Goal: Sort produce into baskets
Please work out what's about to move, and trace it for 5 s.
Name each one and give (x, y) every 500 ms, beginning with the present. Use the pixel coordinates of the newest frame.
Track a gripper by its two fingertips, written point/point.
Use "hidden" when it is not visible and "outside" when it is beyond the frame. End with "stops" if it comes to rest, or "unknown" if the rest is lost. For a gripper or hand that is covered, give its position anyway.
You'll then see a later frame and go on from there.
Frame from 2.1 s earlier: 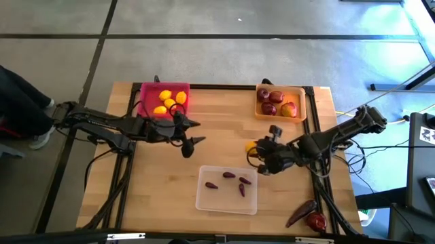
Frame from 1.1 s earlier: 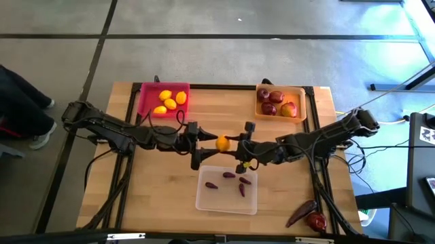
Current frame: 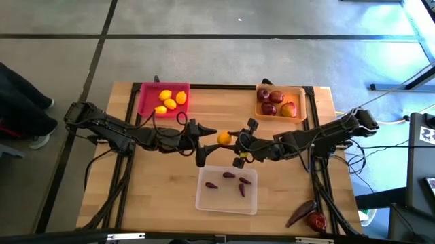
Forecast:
large yellow lemon: (224, 138) (223, 139) (222, 139) (221, 138) (214, 131) (195, 115) (177, 103) (180, 107) stops
robot's left gripper: (217, 131)/(221, 144) (215, 127)/(221, 143) (214, 130)/(222, 142) (218, 132)/(225, 142) (217, 131)/(222, 138) (187, 111)/(194, 117) (171, 102)/(179, 107) (174, 103)/(181, 108) (173, 103)/(182, 111) stops
robot's right gripper: (225, 142)/(228, 136) (224, 143)/(226, 137) (223, 140)/(225, 135) (222, 142)/(224, 137) (224, 149)/(228, 137) (247, 159)/(252, 144) (256, 166)/(261, 153) (258, 168)/(264, 155) (266, 180)/(269, 166) (289, 215)/(287, 200) (298, 222)/(295, 208)

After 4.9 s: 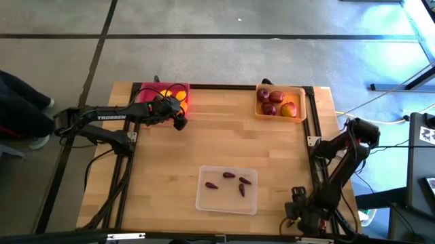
large purple eggplant: (302, 213) hidden (294, 203) (272, 197) (251, 191) (240, 193) (236, 198) stops
robot's right gripper: (299, 223)/(295, 208) (295, 213)/(293, 208) (290, 201)/(289, 198) (269, 187)/(269, 184) (240, 182)/(241, 178) (234, 194)/(235, 190) (231, 198)/(232, 193) (236, 204)/(237, 192) (267, 202)/(271, 190) (294, 211)/(298, 198) (303, 220)/(310, 201)

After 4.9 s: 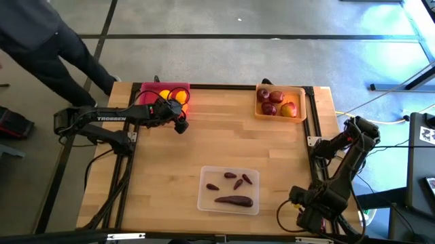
robot's right gripper: (304, 217)/(312, 198) (301, 223)/(308, 206) (316, 226)/(320, 211) (317, 226)/(319, 211) (316, 223)/(319, 209) (314, 216)/(316, 209) (303, 202)/(305, 195) (284, 192)/(290, 181) (283, 194)/(291, 180) (286, 197)/(293, 183) (281, 187)/(286, 177)

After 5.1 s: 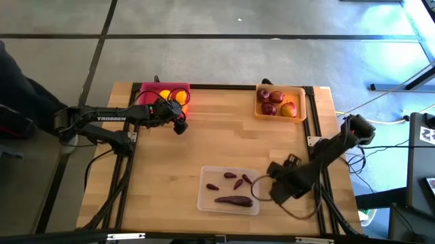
robot's left gripper: (175, 108)/(184, 117) (175, 108)/(184, 117) (175, 108)/(184, 117) (176, 108)/(184, 117) (176, 108)/(184, 117) (180, 110)/(185, 117) (179, 131)/(179, 131) (176, 126)/(176, 127) (175, 130)/(175, 130) stops
robot's right gripper: (277, 181)/(283, 171) (264, 126)/(272, 117) (255, 101)/(264, 95) (256, 104)/(265, 100) (256, 109)/(268, 103) (255, 108)/(267, 100) (250, 124)/(251, 123) (254, 123)/(254, 120) (262, 133)/(262, 133) (269, 134)/(269, 134) (272, 129)/(272, 129)

